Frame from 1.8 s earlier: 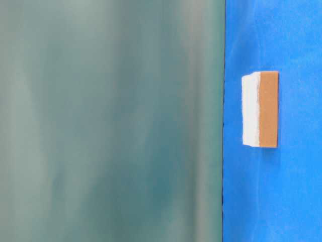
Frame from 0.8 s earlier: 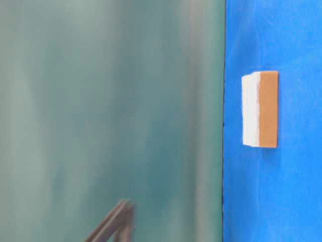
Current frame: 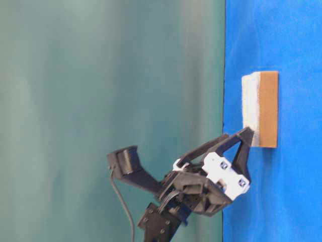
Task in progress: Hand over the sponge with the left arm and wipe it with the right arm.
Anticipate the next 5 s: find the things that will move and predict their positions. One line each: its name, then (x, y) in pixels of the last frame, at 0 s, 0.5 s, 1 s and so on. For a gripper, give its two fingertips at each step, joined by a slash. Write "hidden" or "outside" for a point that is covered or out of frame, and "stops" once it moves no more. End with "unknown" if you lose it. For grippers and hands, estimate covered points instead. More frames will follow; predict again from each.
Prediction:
orange and white sponge: (260, 109) (239, 113) (218, 117) (200, 121) (198, 123) (197, 125) (197, 126) (197, 126) (197, 128) (194, 125) (191, 120)
left gripper: (251, 130)/(227, 135) (234, 132)/(215, 136) (217, 134)/(204, 137) (203, 136)/(194, 139) (201, 143)/(192, 144) (199, 147)/(190, 148) (199, 146)/(189, 147) (198, 146)/(189, 147) (197, 146)/(187, 147) (190, 149)/(173, 152) (171, 163)/(152, 165)
right gripper: outside outside outside outside outside outside outside (195, 102)/(180, 101) (210, 109)/(190, 105) (203, 106)/(190, 103) (197, 100)/(189, 98)

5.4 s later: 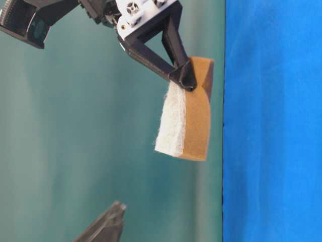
orange and white sponge: (187, 109) (214, 108) (314, 111) (299, 104) (266, 99) (290, 101) (321, 103) (313, 105) (298, 107) (291, 109) (295, 108)
left gripper: (124, 206)/(118, 203) (113, 218)/(106, 214) (115, 218)/(106, 214) stops
right gripper: (193, 89)/(185, 88) (218, 88)/(209, 86) (321, 90)/(311, 88) (301, 87)/(292, 85) (269, 84)/(263, 83) (292, 80)/(289, 78) (321, 73)/(321, 72) (317, 80)/(315, 79) (310, 87)/(304, 85) (304, 90)/(296, 89) (302, 90)/(294, 88)

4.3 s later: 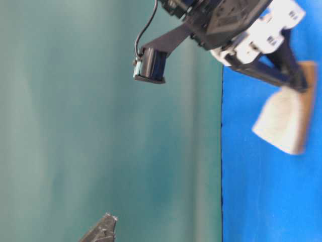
orange and white sponge: (289, 109) (293, 108) (298, 108) (297, 107) (298, 105) stops
right gripper: (305, 91)/(297, 89) (303, 90)/(295, 89) (301, 89)/(293, 88) (298, 89)/(291, 88) (304, 87)/(283, 87) (271, 79)/(247, 81) (178, 53)/(165, 57) (176, 50)/(163, 55) outside outside outside

